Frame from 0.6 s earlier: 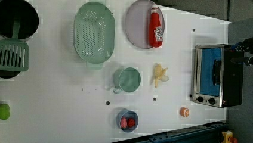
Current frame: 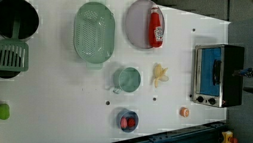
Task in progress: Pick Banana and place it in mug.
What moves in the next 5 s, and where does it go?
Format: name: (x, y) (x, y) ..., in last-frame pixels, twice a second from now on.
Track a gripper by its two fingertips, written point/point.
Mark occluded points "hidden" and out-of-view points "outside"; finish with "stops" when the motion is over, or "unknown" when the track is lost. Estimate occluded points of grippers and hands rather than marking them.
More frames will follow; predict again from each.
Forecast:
peeled toy banana: (160, 75) (160, 75) (160, 75) (160, 75) (160, 76) (174, 73) (204, 63) (202, 65) (179, 74) (153, 79) (135, 75)
black robot gripper: (243, 90)/(233, 73) (201, 80)/(198, 72) (172, 73)/(174, 71) (162, 73)/(165, 72) (158, 81)/(160, 79) (174, 80)/(176, 78) (207, 73)/(208, 69) (204, 76)/(204, 72) (176, 85)/(178, 82) (148, 88)/(150, 86) (130, 81)/(132, 80)

